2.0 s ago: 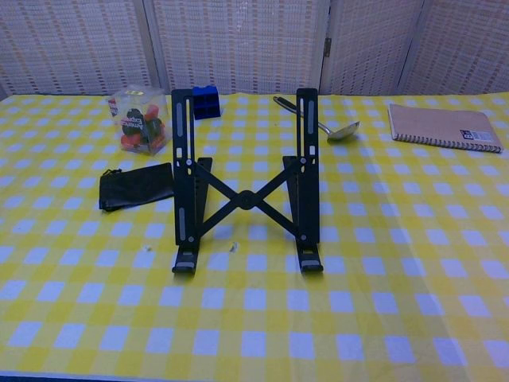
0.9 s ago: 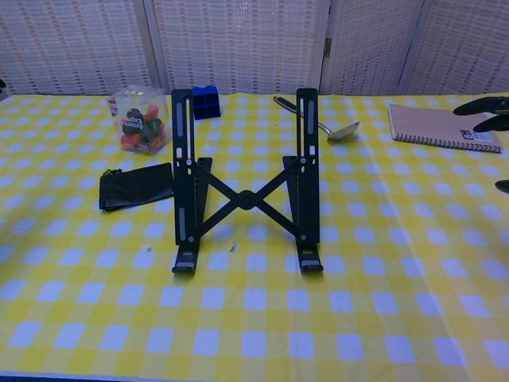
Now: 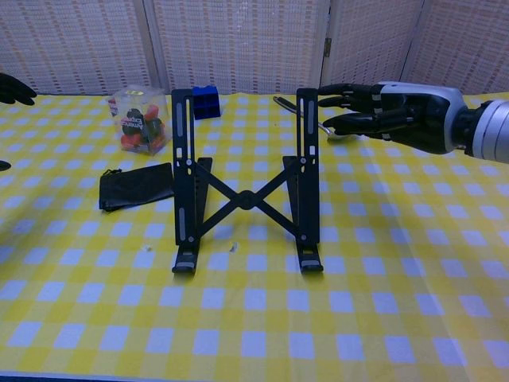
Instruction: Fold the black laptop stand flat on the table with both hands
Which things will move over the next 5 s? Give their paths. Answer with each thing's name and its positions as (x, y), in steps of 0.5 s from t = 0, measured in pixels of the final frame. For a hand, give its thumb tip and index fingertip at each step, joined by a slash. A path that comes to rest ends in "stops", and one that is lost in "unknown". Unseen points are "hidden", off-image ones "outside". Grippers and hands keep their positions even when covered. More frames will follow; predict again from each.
black laptop stand: (247, 187) (241, 187) (247, 195) (251, 203) (251, 205) (243, 224) (244, 229) stops
black drawstring pouch: (138, 187) (138, 187) (138, 187) (138, 187) (138, 187) (128, 189) stops
left robot hand: (10, 166)/(36, 95) (15, 166)/(41, 96) (28, 170)/(60, 101) (63, 189)/(103, 119) (37, 177)/(74, 111) (22, 169)/(56, 103) (29, 180)/(67, 107) (26, 201)/(79, 99) (35, 209)/(98, 90) (113, 216)/(167, 97) (163, 216)/(203, 103)
right robot hand: (323, 123)/(317, 92) (301, 102)/(287, 88) (337, 112)/(292, 89) (358, 134)/(309, 107) (345, 150)/(299, 136) (348, 151)/(302, 156) (351, 160)/(307, 155) (354, 162)/(309, 136) (350, 163)/(304, 135) (347, 167)/(300, 137) (346, 172)/(298, 142)

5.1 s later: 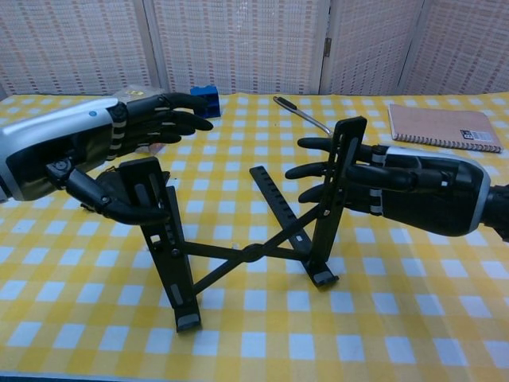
black laptop stand: (243, 228) (240, 234) (239, 248) (238, 252) (239, 252) (246, 252) (246, 252) (246, 252) (246, 253) (245, 254) (241, 251)
left robot hand: (169, 216)/(208, 103) (134, 193)/(165, 91) (108, 184)/(140, 86) (89, 215)/(133, 110) (125, 223)/(168, 117) (122, 228)/(165, 135) (121, 256)/(164, 187) (146, 263)/(182, 215) (157, 257)/(189, 223) (157, 262)/(188, 228) (155, 258)/(183, 228)
right robot hand: (346, 173)/(297, 142) (347, 183)/(288, 149) (352, 211)/(275, 161) (368, 210)/(287, 156) (371, 222)/(292, 167) (385, 200)/(300, 144) (397, 133)/(312, 86) (394, 134)/(315, 92) (394, 138)/(318, 98) (393, 142)/(320, 102) (392, 143)/(321, 103)

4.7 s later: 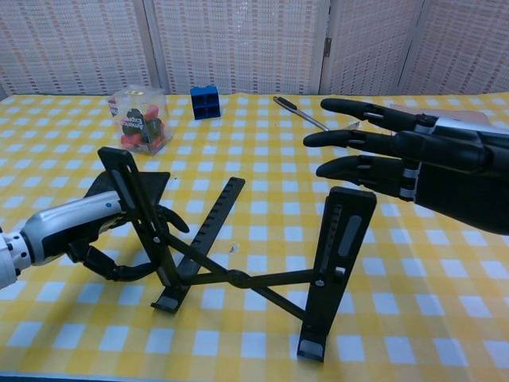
black laptop stand: (245, 255) (237, 248) (231, 245) (228, 246) (229, 244) (242, 240) (249, 247) (249, 252) stops
left robot hand: (158, 263)/(188, 231) (152, 254)/(179, 226) (144, 244)/(172, 213) (122, 225)/(154, 175) (87, 195)/(121, 131) (73, 173)/(107, 108) (82, 155)/(117, 99) (112, 170)/(156, 109) (155, 190)/(202, 123) (182, 196)/(226, 130) (175, 193)/(215, 126)
right robot hand: (393, 143)/(321, 103) (391, 143)/(321, 103) (383, 174)/(316, 122) (342, 233)/(287, 156) (280, 239)/(249, 157) (314, 185)/(304, 121) (400, 120)/(398, 45) (400, 142)/(405, 101) (360, 203)/(375, 196) (351, 231)/(370, 225) (353, 228)/(369, 222)

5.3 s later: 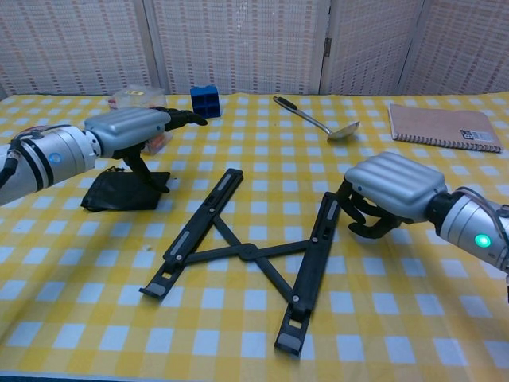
black laptop stand: (249, 252) (237, 251) (220, 252) (222, 253) (226, 255) (227, 255) (226, 255) (224, 255) (217, 256) (211, 258) (207, 259)
left robot hand: (169, 191)/(207, 123) (163, 190)/(201, 123) (157, 192)/(198, 127) (167, 203)/(207, 140) (173, 210)/(214, 146) (172, 211)/(214, 148) (175, 213)/(220, 152) (175, 215)/(221, 154) (181, 220)/(227, 160) (187, 224)/(235, 163) (188, 220)/(231, 154)
right robot hand: (349, 227)/(363, 222) (322, 220)/(332, 216) (299, 222)/(311, 217) (297, 242)/(310, 237) (297, 250)/(306, 242) (305, 260)/(311, 251) (303, 261)/(309, 253) (296, 260)/(298, 251) (278, 256)/(282, 248) (259, 251)/(263, 243) (249, 254)/(247, 242)

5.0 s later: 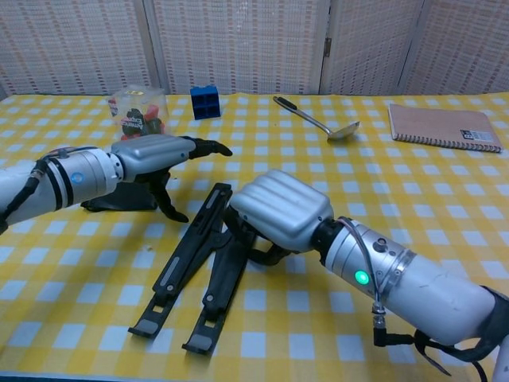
black laptop stand: (207, 259) (208, 259) (207, 259) (204, 258) (200, 255) (198, 253) (200, 251) stops
left robot hand: (188, 220)/(231, 154) (156, 187)/(192, 117) (140, 182)/(174, 113) (133, 183)/(166, 115) (129, 185)/(161, 117) (126, 186)/(159, 118) (125, 190)/(159, 122) (127, 189)/(161, 121) (126, 181)/(156, 113) (99, 161)/(122, 91) (40, 148)/(55, 72)
right robot hand: (249, 254)/(247, 242) (248, 262)/(182, 201) (239, 277)/(159, 241) (235, 283)/(157, 253) (229, 282)/(151, 257) (221, 281)/(145, 253) (216, 269)/(158, 251) (217, 267)/(169, 249) (225, 251)/(176, 223) (300, 191)/(236, 122) (445, 158)/(402, 72)

